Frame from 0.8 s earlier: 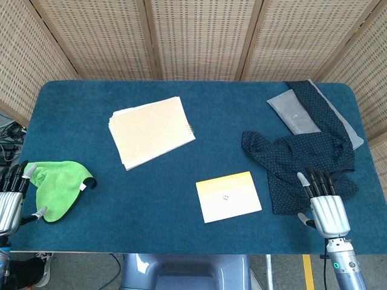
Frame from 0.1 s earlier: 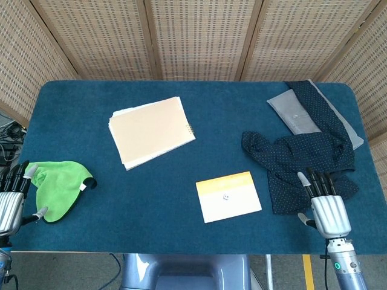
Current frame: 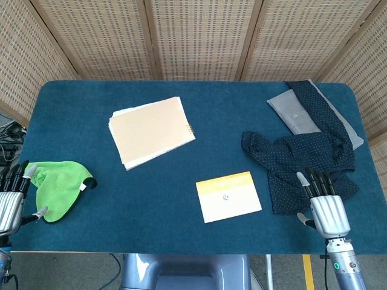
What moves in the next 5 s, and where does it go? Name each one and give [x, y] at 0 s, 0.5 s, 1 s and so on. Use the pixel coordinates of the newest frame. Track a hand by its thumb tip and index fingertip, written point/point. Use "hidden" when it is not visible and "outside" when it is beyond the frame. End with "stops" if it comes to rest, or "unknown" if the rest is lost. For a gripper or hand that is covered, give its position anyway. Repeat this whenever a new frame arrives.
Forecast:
small white die: [226, 197] [226, 197] [226, 197] [226, 197] [226, 197] [226, 196] [225, 196] [227, 189] [230, 180] stops
right robot hand: [298, 214]/[298, 173] [276, 207]/[272, 167] [237, 198]/[233, 175] [226, 199]/[224, 182] [227, 200]/[227, 185] [228, 200]/[227, 188] [227, 200]/[226, 191] [228, 193]/[227, 186] [233, 181]/[232, 171] [240, 181]/[237, 162] [258, 190]/[256, 159]

